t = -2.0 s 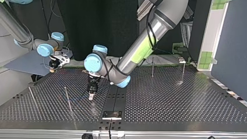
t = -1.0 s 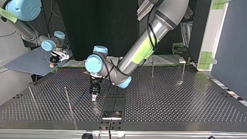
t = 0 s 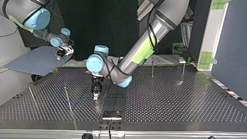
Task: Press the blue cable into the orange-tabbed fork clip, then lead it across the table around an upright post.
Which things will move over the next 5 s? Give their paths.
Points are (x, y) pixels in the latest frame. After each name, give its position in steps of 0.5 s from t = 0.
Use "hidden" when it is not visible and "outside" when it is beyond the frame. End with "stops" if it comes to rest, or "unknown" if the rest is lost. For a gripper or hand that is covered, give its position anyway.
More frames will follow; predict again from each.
blue cable: (96, 85) (98, 85) (98, 85) (99, 85) (101, 85) (102, 85) (103, 85) (104, 85) stops
robot's left gripper: (96, 96) (97, 95) (94, 95) (94, 94) (92, 90) (88, 88) (85, 80) (78, 82) (71, 82) (80, 82) (87, 75)
robot's right gripper: (60, 57) (64, 54) (65, 54) (65, 54) stops

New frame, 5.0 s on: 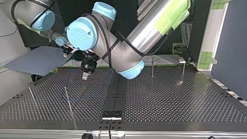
robot's left gripper: (87, 75) (88, 74) (93, 76) (94, 76) (96, 75) (111, 86) (121, 90) (123, 85) (125, 79) (128, 74) (132, 68)

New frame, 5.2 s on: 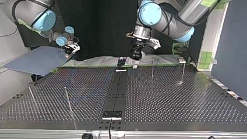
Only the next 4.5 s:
robot's left gripper: (133, 66) (135, 59) (137, 52) (140, 45) (143, 39) stops

